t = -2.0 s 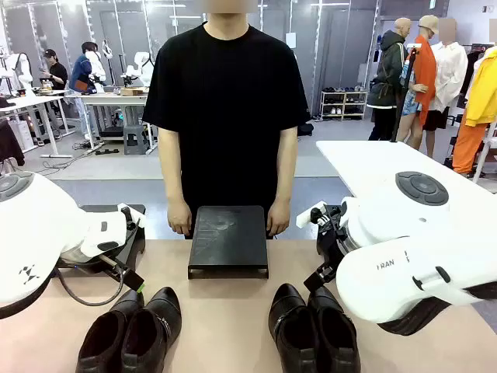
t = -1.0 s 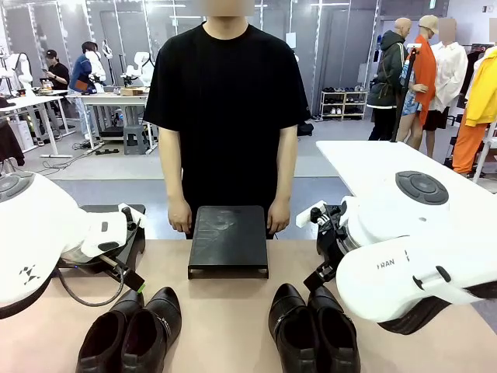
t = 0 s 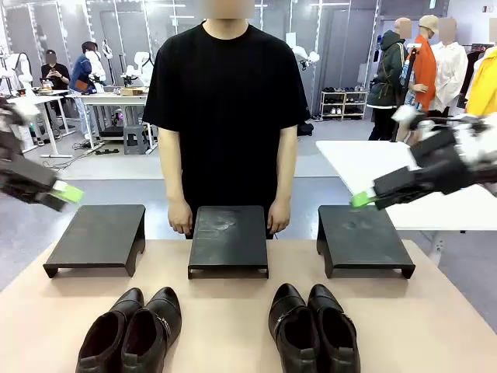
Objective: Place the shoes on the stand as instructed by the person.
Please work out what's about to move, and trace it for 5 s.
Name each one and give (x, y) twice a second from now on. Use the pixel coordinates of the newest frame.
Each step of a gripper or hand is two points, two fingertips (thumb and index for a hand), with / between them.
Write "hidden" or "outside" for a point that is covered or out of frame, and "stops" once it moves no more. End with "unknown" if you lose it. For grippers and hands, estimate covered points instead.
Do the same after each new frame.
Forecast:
hand on the left: (192, 228)/(189, 235) (189, 228)/(187, 235) (193, 226)/(190, 232) (197, 217)/(195, 225) (199, 203)/(200, 215) (202, 189)/(205, 205) (207, 185)/(210, 203) (208, 184)/(209, 201) (215, 180)/(212, 196) (219, 176)/(215, 192) (213, 176)/(210, 192)
hand on the right: (268, 228)/(271, 234) (266, 228)/(269, 235) (271, 228)/(273, 234) (274, 227)/(277, 233) (276, 225)/(279, 231) (279, 224)/(282, 229) (281, 223)/(285, 228) (283, 225)/(286, 231) (297, 223)/(299, 230) (303, 222)/(305, 228) (288, 225)/(290, 231)
robot's left gripper: (83, 200)/(68, 206) outside outside outside outside outside outside outside outside (36, 248)/outside (91, 307)/(47, 298)
robot's right gripper: (372, 206)/(352, 202) (486, 216)/(488, 192) outside outside stops

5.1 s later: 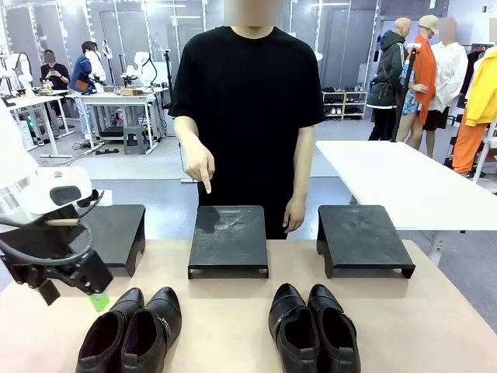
pair of black leather shoes: (129, 332) (129, 332) (129, 332) (129, 332) (129, 332) (129, 332) (129, 332) (121, 327) (106, 309) (99, 284) (94, 289)
robot's left gripper: (100, 306)/(55, 299) (135, 308)/(90, 306) (146, 318)/(101, 320) (152, 323)/(108, 326) (143, 327)/(99, 331) (126, 341)/(121, 342) (128, 352)/(122, 352) (124, 349)/(120, 349) (99, 315)/(95, 315) (95, 292)/(91, 292) (92, 299)/(88, 299)

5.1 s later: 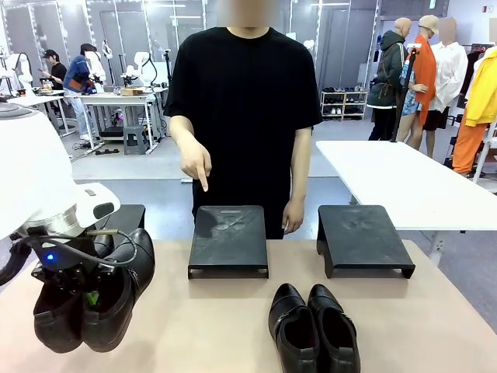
pair of black leather shoes: (93, 291) (122, 267) (173, 234) (210, 223) (224, 218) (226, 221) (228, 225) stops
hand on the left: (209, 175)/(206, 191) (211, 173)/(208, 190) (216, 174)/(214, 190) (220, 174)/(217, 190) outside outside outside outside outside (207, 194)/(204, 205) (196, 214)/(193, 221)
hand on the right: (283, 226)/(285, 233) (284, 227)/(286, 234) (285, 227)/(288, 234) (290, 227)/(292, 233) (296, 226)/(297, 233) (299, 227)/(300, 233) (302, 227)/(304, 234) (302, 226)/(303, 233) (301, 226)/(303, 232) (298, 225)/(301, 231) (288, 225)/(290, 231)
robot's left gripper: (92, 299)/(88, 299) (118, 275)/(114, 275) (174, 239)/(170, 239) (214, 228)/(211, 228) (226, 220)/(224, 220) (227, 221)/(225, 221) (228, 227)/(225, 227) (227, 229)/(225, 229) (241, 223)/(211, 222) (242, 219)/(213, 219) (243, 218)/(212, 218)

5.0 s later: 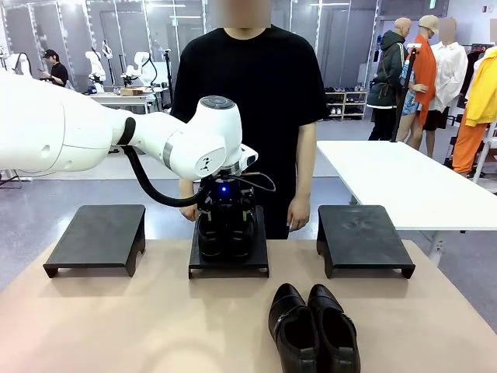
hand on the left: (196, 214)/(193, 221) (196, 223)/(193, 229) (193, 224)/(190, 230) (192, 225)/(189, 231) (194, 225)/(191, 231) (198, 224)/(194, 230) (205, 219)/(200, 226) (213, 215)/(209, 223) (204, 221)/(200, 229) (197, 227)/(192, 236) (190, 233)/(185, 242)
hand on the right: (288, 225)/(290, 231) (276, 225)/(278, 232) (272, 226)/(275, 233) (271, 227)/(274, 233) (275, 226)/(278, 232) (280, 226)/(283, 232) (288, 225)/(291, 232) (297, 225)/(299, 231) (284, 221)/(285, 227) (294, 204)/(305, 212) (305, 188)/(325, 198)
robot's left gripper: (243, 218)/(212, 218) (243, 218)/(212, 218) (243, 218)/(212, 218) (242, 210)/(211, 211) (197, 162)/(165, 180) (72, 164)/(60, 198) outside outside stops

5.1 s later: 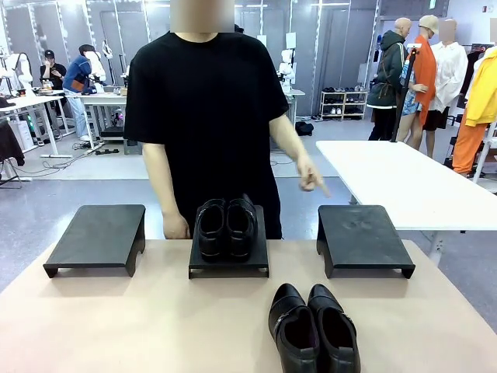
pair of black leather shoes: (315, 330) (315, 330) (315, 330) (315, 330) (315, 330) (315, 330) (315, 330) (315, 330) (315, 330) (315, 330) (323, 317)
hand on the left: (189, 235)/(183, 243) (192, 234)/(187, 243) (205, 225)/(200, 234) (218, 216)/(214, 225) (222, 214)/(218, 223) (219, 216)/(215, 225) stops
hand on the right: (307, 184)/(329, 195) (303, 178)/(325, 192) (307, 176)/(328, 192) (313, 175)/(333, 193) (317, 174)/(336, 193) (315, 172)/(335, 192) (314, 171)/(334, 192) (313, 171)/(332, 191) (313, 170)/(332, 190) stops
robot's right gripper: outside outside outside/(495, 186) (419, 229)/(386, 218) (384, 269)/(344, 266) (357, 299)/(315, 298) (348, 317)/(305, 318) (342, 328)/(299, 329) (331, 343)/(298, 343) (324, 349)/(303, 349) (317, 347)/(313, 347)

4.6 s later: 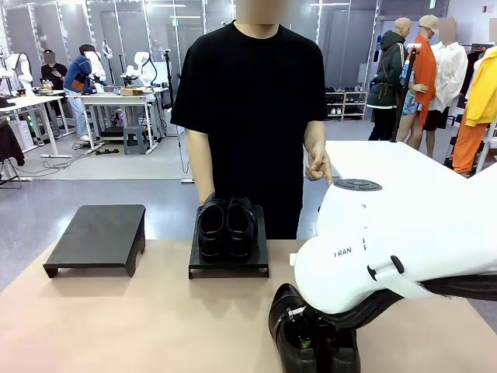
pair of black leather shoes: (315, 330) (325, 313) (335, 297) (357, 258) (377, 226) (385, 221) (385, 225) (381, 224) (375, 218) (369, 215) (364, 219)
hand on the right: (312, 169)/(331, 189) (311, 166)/(329, 186) (309, 163)/(327, 184) (307, 161)/(326, 182) (305, 159)/(325, 180) (304, 158)/(325, 178) (303, 156)/(325, 176) (302, 154)/(325, 174) stops
robot's right gripper: (322, 348)/(305, 349) (317, 347)/(313, 347) (328, 325)/(324, 325) (364, 264)/(360, 264) (384, 224)/(381, 224) (394, 224)/(390, 224) (393, 228)/(389, 228) (385, 228)/(382, 227) (381, 217)/(378, 217) (374, 219)/(371, 219) (368, 224)/(365, 224)

